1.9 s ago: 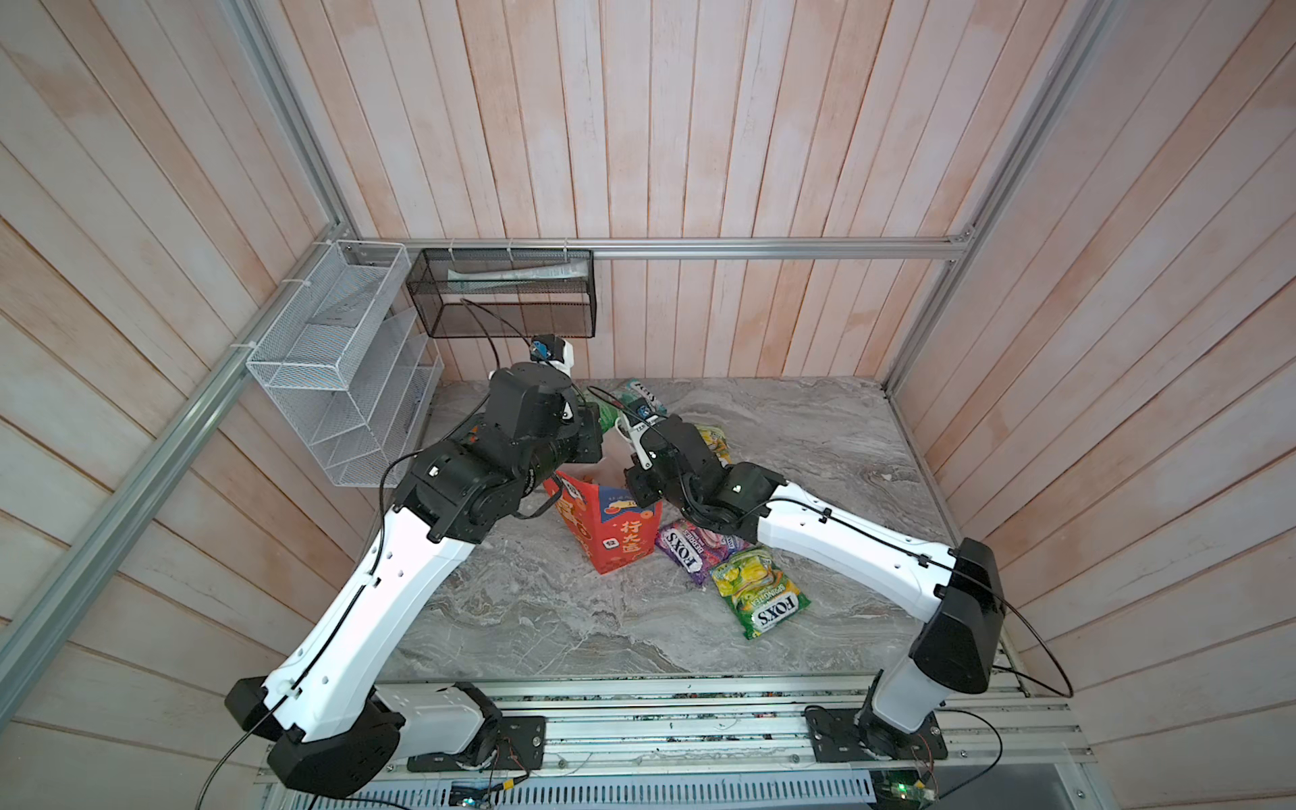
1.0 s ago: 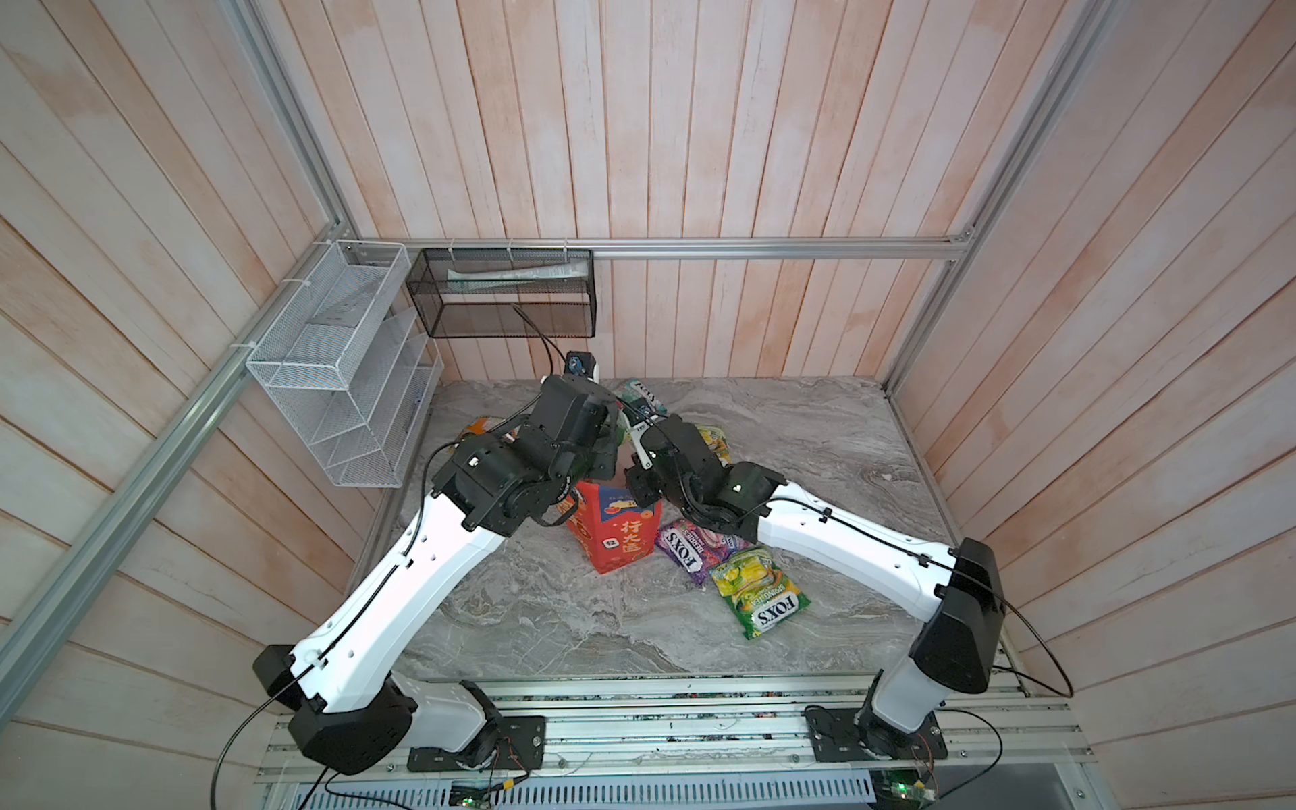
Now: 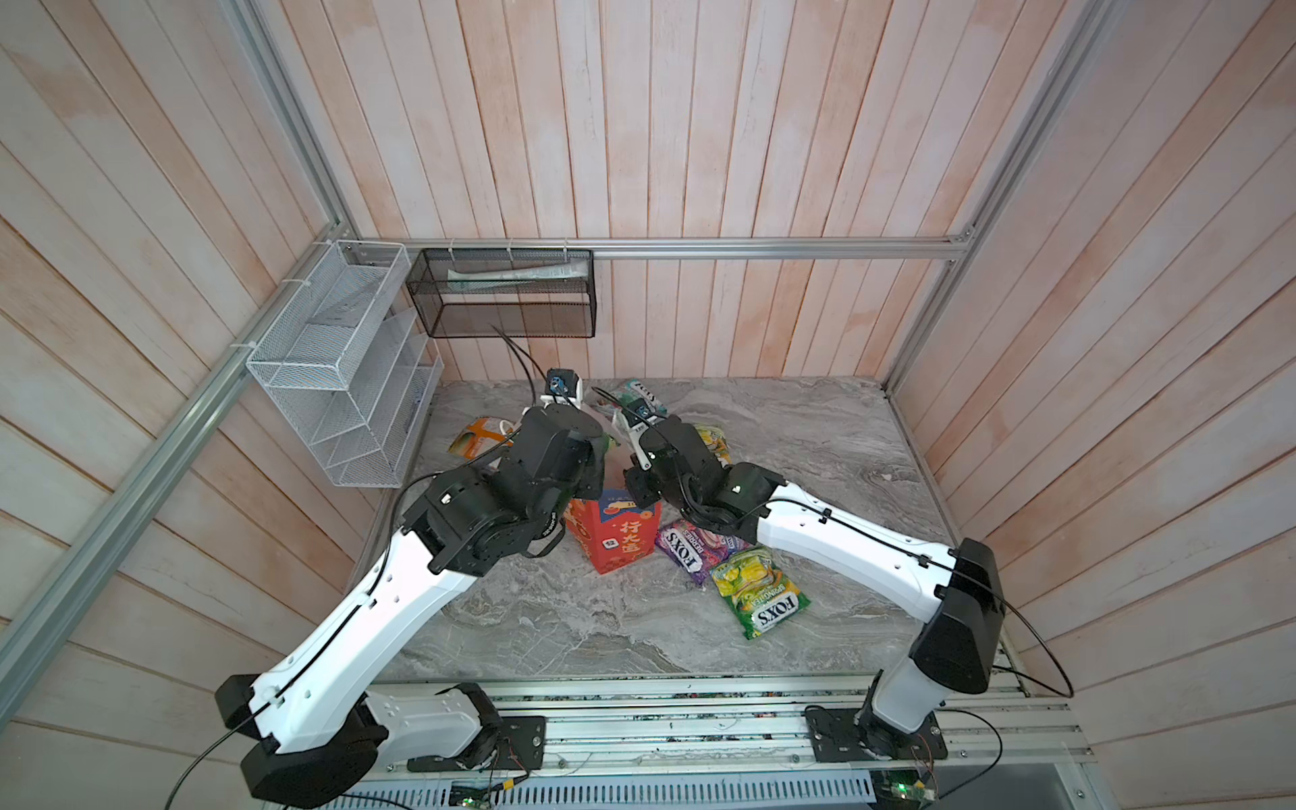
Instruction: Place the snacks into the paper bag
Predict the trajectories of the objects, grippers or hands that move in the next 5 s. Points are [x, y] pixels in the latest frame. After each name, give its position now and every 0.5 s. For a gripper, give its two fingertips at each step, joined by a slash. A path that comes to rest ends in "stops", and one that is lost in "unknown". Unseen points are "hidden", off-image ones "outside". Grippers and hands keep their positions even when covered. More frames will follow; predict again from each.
left gripper: [597, 460]/[603, 466] [607, 473]/[614, 479] [618, 486]/[624, 492] [608, 481]/[629, 490] [547, 457]/[558, 471] [544, 447]/[560, 472] [545, 454]/[562, 474] [566, 457]/[574, 466] [574, 459]/[579, 465] stops
right gripper: [628, 474]/[632, 468] [628, 474]/[632, 468] [628, 474]/[632, 468] [628, 474]/[632, 468] [626, 474]/[630, 468] [626, 474]/[630, 468] [626, 474]/[630, 461] [637, 453]/[636, 440] [647, 440]/[648, 431] [652, 436]/[656, 430] [651, 446]/[655, 440]

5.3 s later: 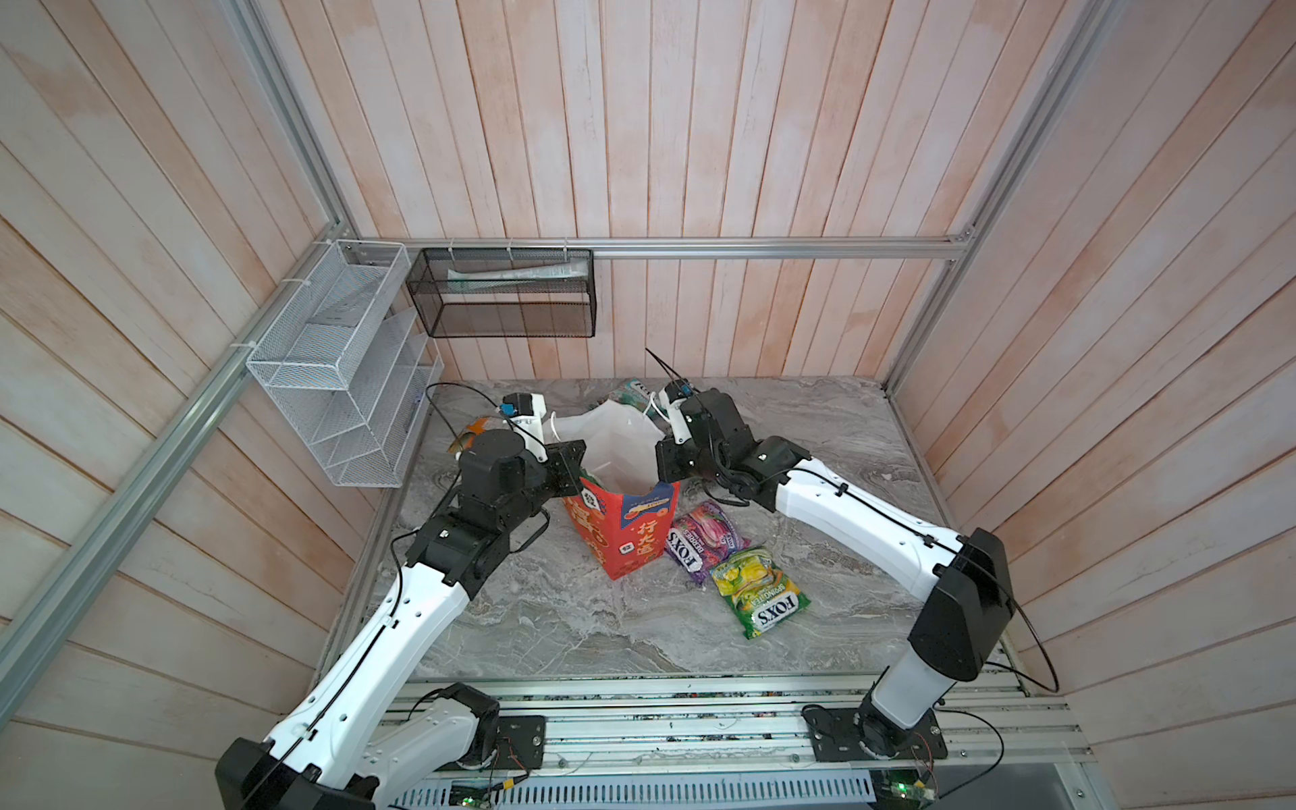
red paper bag: [618, 486] [620, 488] [620, 488] [621, 488] [635, 496] [645, 504] stops
green snack packet: [591, 486] [595, 488] [596, 488] [597, 487] [609, 487] [624, 487] stops
left gripper: [581, 462]/[585, 468] [585, 460]/[589, 466] [587, 457]/[590, 466] [591, 448]/[591, 466] [605, 437]/[600, 462] [598, 428]/[590, 454] [565, 448]/[563, 473] [534, 477]/[542, 494] [508, 474]/[523, 484] [497, 462]/[517, 468] [495, 460]/[512, 465]
right gripper: [656, 450]/[660, 443] [654, 446]/[658, 440] [659, 441]/[663, 435] [661, 445]/[665, 439] [679, 462]/[683, 456] [699, 480]/[703, 474] stops

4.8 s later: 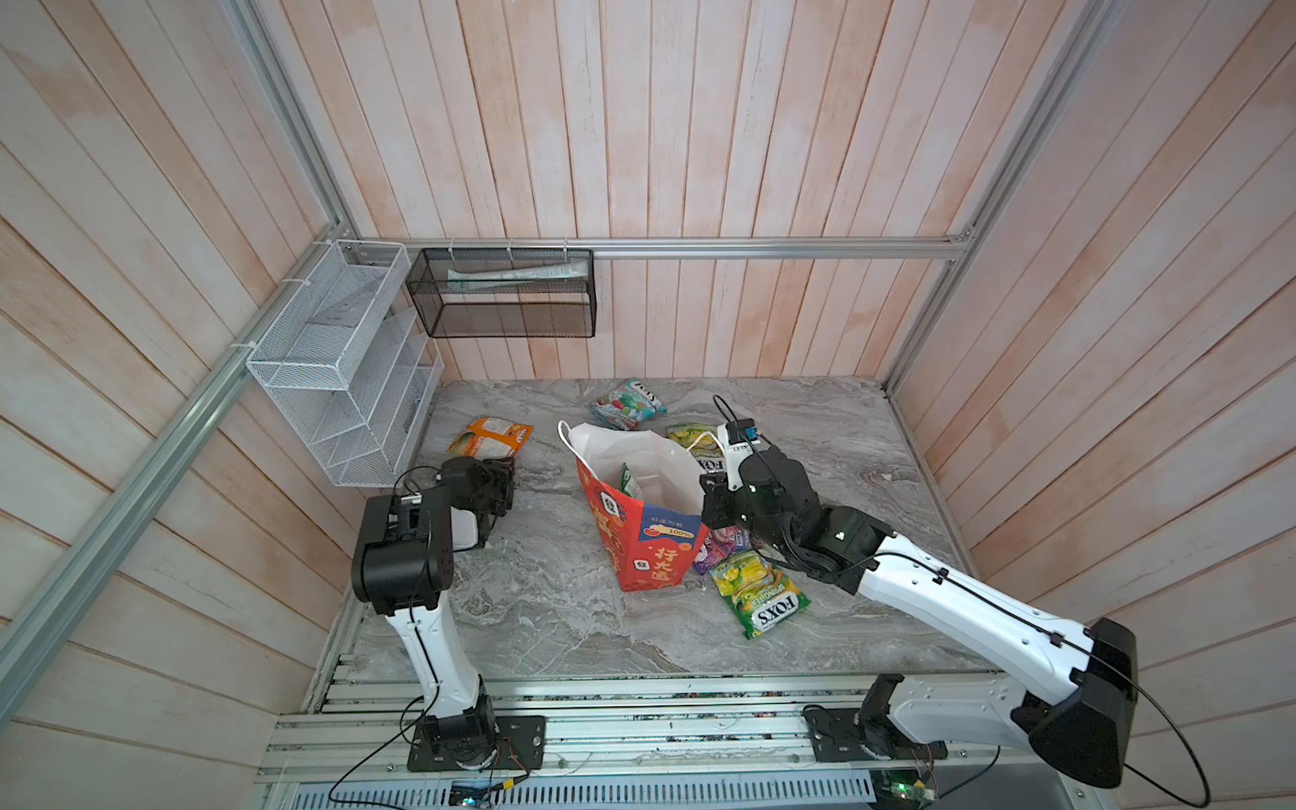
orange Fox's candy packet: [490, 441] [490, 441] [490, 443] [494, 446] [478, 446] [470, 407] [579, 379] [654, 401] [648, 426] [648, 443] [652, 457]
left gripper: [494, 458]/[514, 462] [495, 464]/[509, 468] [496, 470]/[504, 474] [486, 448]/[492, 452] [466, 427]/[472, 433] [450, 352]/[456, 360] [581, 324]/[585, 332] [654, 361]/[656, 369] [652, 384]/[654, 392] [651, 404]/[653, 412] [639, 427]/[640, 435]

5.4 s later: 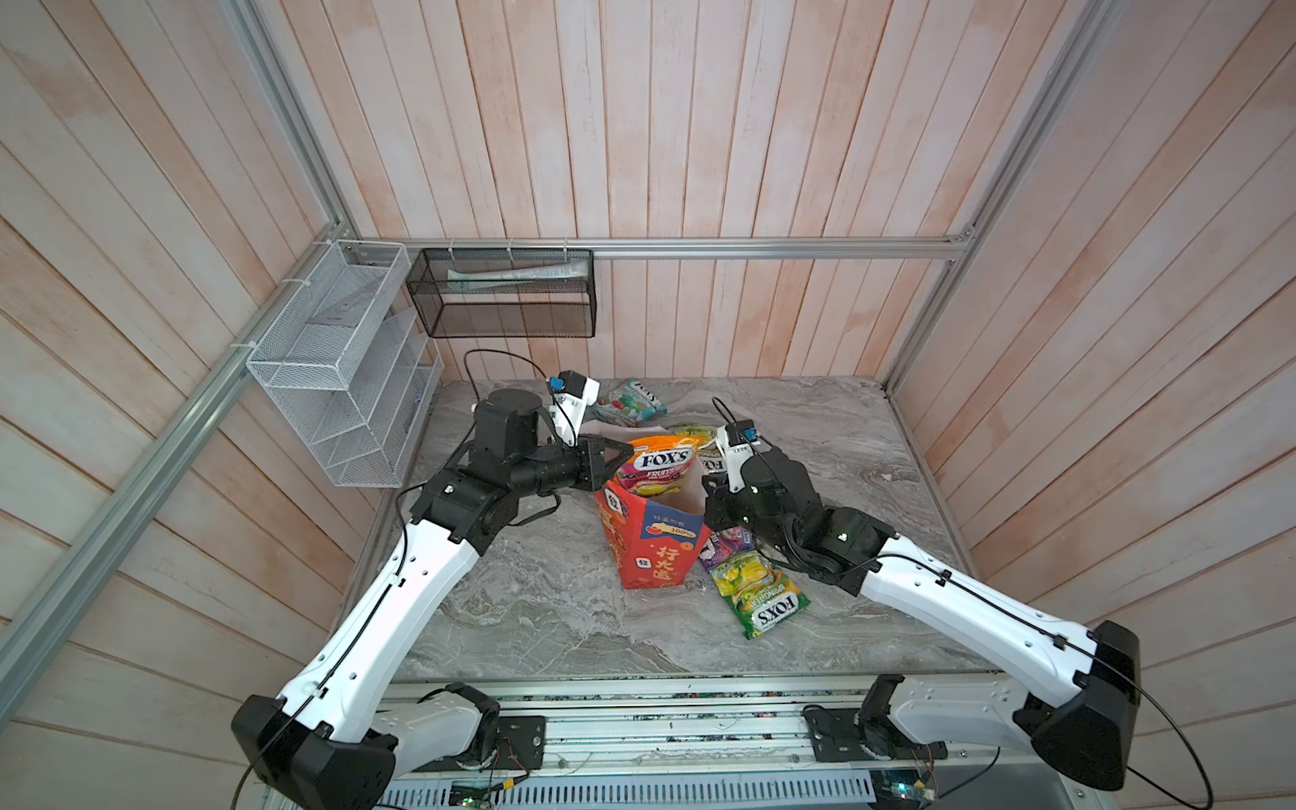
red paper bag: [648, 506] [647, 505] [646, 504] [646, 504] [644, 504] [644, 504] [644, 504] [648, 500] [640, 500] [608, 502] [597, 504]
orange Fox's candy packet: [656, 468] [646, 481] [636, 494] [636, 494] [634, 494] [634, 494] [634, 494] [646, 492] [633, 493] [591, 496] [582, 496]
left gripper: [630, 446]/[630, 454] [612, 450]/[615, 468] [593, 454]/[599, 482] [615, 456]/[622, 488] [611, 456]/[618, 485] [614, 448]/[605, 478] [616, 450]/[608, 470] [610, 458]/[610, 468] [590, 480]/[592, 488] [564, 491]/[568, 499] [556, 497]/[560, 505]
right gripper: [703, 484]/[707, 478] [703, 484]/[707, 478] [703, 484]/[707, 478] [699, 484]/[703, 478] [697, 484]/[701, 478] [695, 484]/[699, 478] [695, 486]/[699, 478] [680, 492]/[701, 482] [713, 486]/[749, 462] [722, 504]/[730, 476] [734, 523]/[740, 499]

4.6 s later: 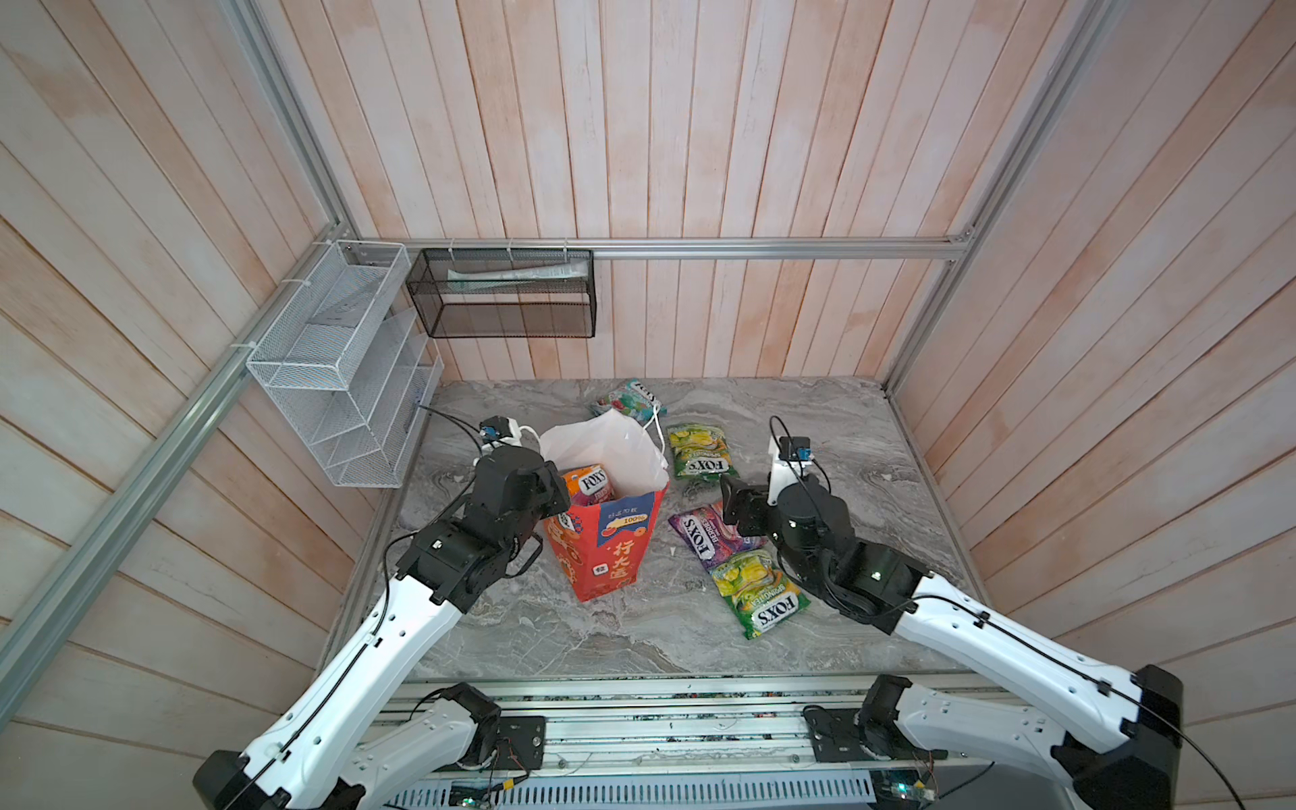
purple Fox's candy packet: [713, 535] [713, 535] [713, 533] [711, 533] [711, 531] [720, 521] [751, 492] [693, 439] [614, 431] [596, 433] [582, 461]
right gripper: [723, 506]/[727, 478] [736, 525]/[742, 503] [724, 534]/[734, 512] [727, 531]/[733, 514] [736, 523]/[740, 514] [743, 513]/[747, 507] [777, 493]/[781, 485] [729, 443]/[733, 435] [632, 435]/[637, 427] [603, 443]/[609, 435] [582, 475]/[590, 466]

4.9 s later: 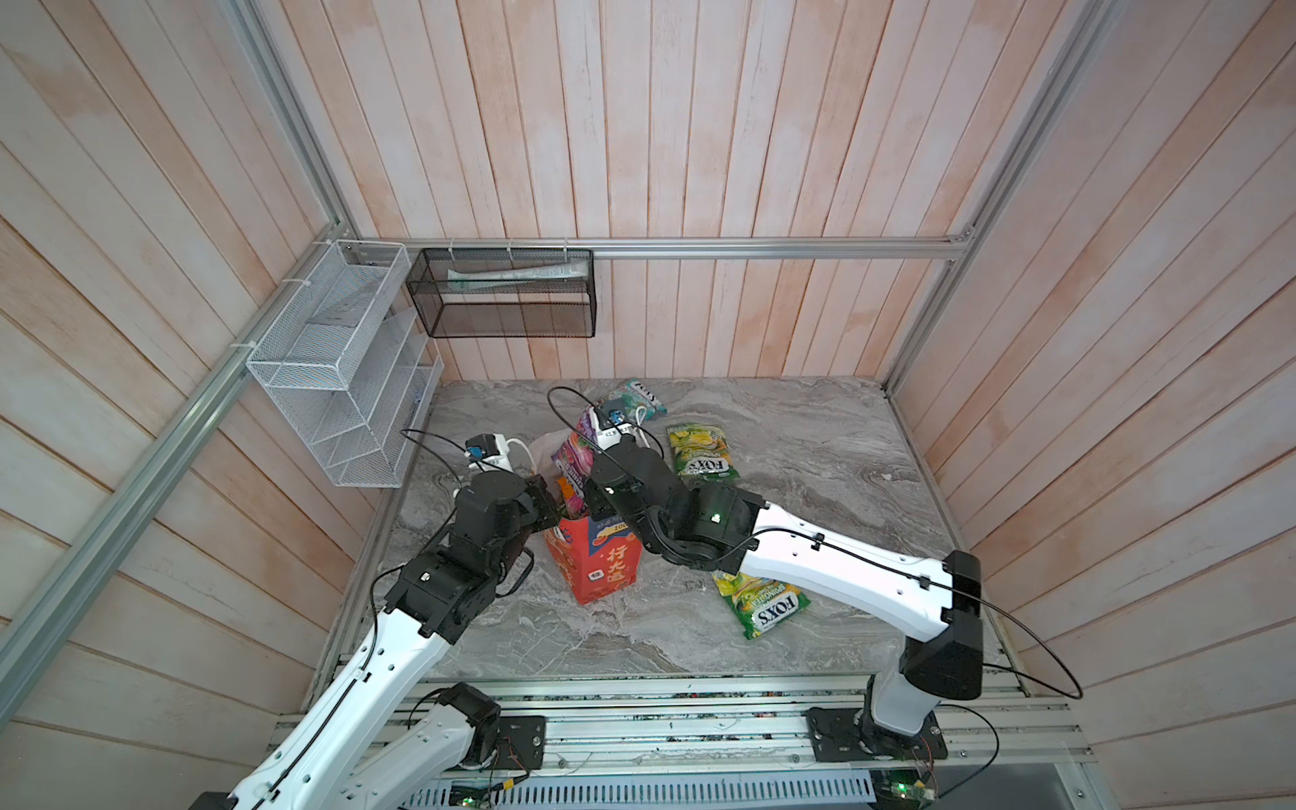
purple Fox's candy packet: [583, 458] [577, 484] [589, 500] stops
yellow-green Fox's candy packet: [759, 593] [759, 593] [759, 593] [759, 593] [759, 593] [757, 593] [743, 591] [725, 589] [726, 588] [731, 591] [726, 570]
right gripper: [585, 472]/[591, 464] [563, 492]/[581, 480] [573, 488]/[599, 476] [696, 523]/[729, 523] [759, 555]/[784, 561] [745, 587]/[767, 573] [733, 587]/[755, 575] [713, 589]/[735, 577] [723, 589]/[735, 580] [733, 591]/[739, 583] [729, 568]/[735, 561]

